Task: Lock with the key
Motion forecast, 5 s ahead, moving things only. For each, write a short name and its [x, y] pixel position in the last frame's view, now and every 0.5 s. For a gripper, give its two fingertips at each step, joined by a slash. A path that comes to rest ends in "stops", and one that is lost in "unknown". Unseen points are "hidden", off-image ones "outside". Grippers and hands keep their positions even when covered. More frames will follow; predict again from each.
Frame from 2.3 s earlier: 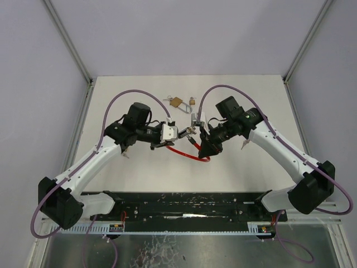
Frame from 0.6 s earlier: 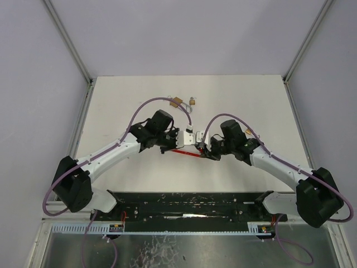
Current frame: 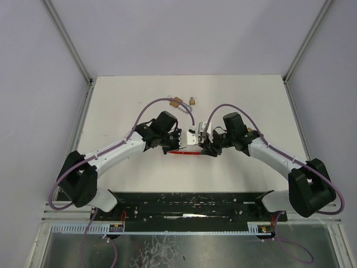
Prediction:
red cable lock with keys: [190, 146] [191, 145] [194, 146] [200, 148] [197, 144] [192, 140] [187, 136] [183, 131] [180, 127] [180, 121] [180, 116]
robot's left gripper: [178, 148]/[178, 149] [178, 147]/[179, 149] [178, 147]/[178, 148] [178, 147]/[178, 149] [178, 147]/[178, 149] [178, 147]/[178, 149] [177, 145]/[177, 147] [172, 140]/[172, 142] [169, 136]/[169, 138] [171, 133]/[172, 135] [173, 118]/[174, 120]
robot's right gripper: [201, 153]/[201, 147] [207, 154]/[208, 143] [219, 145]/[220, 132] [216, 142]/[213, 129] [211, 141]/[210, 136] [208, 141]/[208, 140] [206, 134]/[206, 134] [202, 131]/[202, 131] [200, 133]/[200, 132] [212, 121]/[213, 115] [211, 122]/[215, 107]

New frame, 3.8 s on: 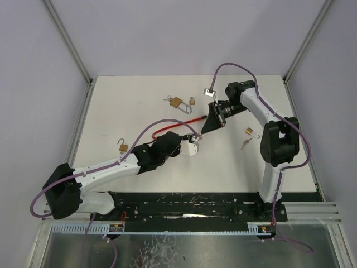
red cable lock with keys: [180, 128] [180, 123] [180, 118] [181, 112] [181, 107] [181, 101] [181, 96] [182, 91] [182, 85] [182, 80] [183, 74]
robot's left gripper: [169, 137]/[169, 138] [170, 136]/[171, 138] [173, 124]/[174, 126] [177, 107]/[179, 109] [188, 83]/[190, 84] [199, 66]/[200, 68] [200, 65]/[205, 70] [186, 68]/[196, 93] [212, 81]/[211, 101] [213, 84]/[212, 95] [215, 84]/[214, 94]
robot's right gripper: [201, 133]/[201, 133] [205, 126]/[205, 123] [214, 130]/[217, 115] [209, 117]/[211, 105] [207, 103]/[205, 82] [190, 97]/[187, 82] [186, 96]/[186, 94] [198, 102]/[197, 100] [199, 105]/[198, 103] stops

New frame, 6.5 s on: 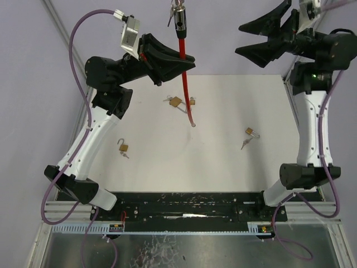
red cable lock with keys: [184, 59] [186, 60] [189, 62] [192, 64] [194, 65] [198, 68] [202, 71] [201, 71] [197, 69] [196, 73] [199, 84]
robot's left gripper: [192, 57]/[192, 58] [193, 51]/[193, 52] [199, 46]/[200, 47] [201, 47]/[201, 47] [201, 52]/[201, 52] [205, 57]/[205, 57] [207, 61]/[207, 61] [208, 59]/[208, 59] [205, 58]/[205, 58] [200, 62]/[200, 62] [212, 73]/[212, 73]
robot's right gripper: [235, 49]/[239, 27] [222, 124]/[218, 106] [221, 130]/[212, 118] [211, 143]/[206, 133] [199, 133]/[197, 127] [198, 132]/[196, 127] [197, 134]/[195, 129] [191, 133]/[189, 129] [197, 133]/[194, 129] [198, 131]/[196, 127] [186, 141]/[184, 138]

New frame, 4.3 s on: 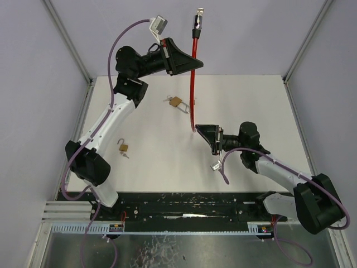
red cable lock with keys: [194, 68] [198, 79] [201, 90] [200, 92] [198, 93] [195, 95] [189, 98] [185, 97] [186, 95] [184, 101] [183, 109]
robot's left gripper: [200, 60]/[200, 60] [210, 71]/[210, 71] [213, 73]/[213, 72] [215, 72]/[215, 71] [213, 68]/[213, 67] [213, 66]/[212, 65] [204, 64]/[204, 63] [188, 62]/[188, 62] [184, 77]/[184, 78] [177, 88]/[178, 89] [180, 97]/[180, 98]
robot's right gripper: [197, 130]/[195, 126] [190, 138]/[188, 135] [185, 142]/[181, 139] [181, 145]/[177, 142] [179, 149]/[176, 147] [176, 149]/[174, 148] [174, 150]/[174, 150] [177, 143]/[176, 143] [194, 130]/[194, 128] [203, 132]/[205, 130] [193, 129]/[194, 127]

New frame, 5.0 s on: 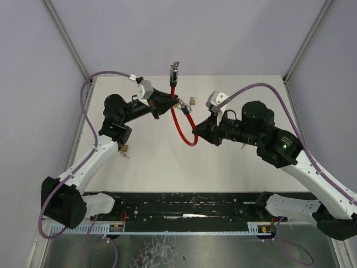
red cable lock with keys: [182, 110] [178, 112] [173, 115] [172, 116] [170, 117] [170, 117] [169, 118] [167, 118] [163, 118] [162, 119] [162, 121]
robot's left gripper: [179, 97]/[180, 99] [175, 101]/[176, 102] [169, 99]/[170, 101] [170, 101]/[171, 103] [170, 101]/[171, 103] [170, 102]/[171, 104] [170, 104]/[171, 106] [164, 102]/[165, 104] [156, 99]/[157, 101] [153, 100]/[154, 101] [154, 103]/[155, 105]
robot's right gripper: [193, 129]/[194, 127] [191, 128]/[192, 126] [186, 128]/[187, 127] [183, 128]/[184, 127] [182, 129]/[183, 127] [181, 129]/[182, 128] [181, 130]/[182, 128] [181, 129]/[182, 128] [180, 130]/[181, 129] stops

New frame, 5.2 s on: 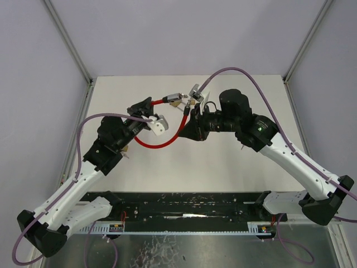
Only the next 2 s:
red cable lock with keys: [162, 121] [165, 114] [167, 109] [168, 108] [178, 117]
robot's left gripper: [154, 99]/[155, 101] [157, 97]/[159, 98] [169, 99]/[170, 100] [175, 96]/[177, 96] [183, 96]/[184, 97]
robot's right gripper: [179, 133]/[180, 131] [180, 127]/[181, 125] [179, 121]/[179, 120] [180, 122]/[180, 121] [182, 116]/[182, 116]

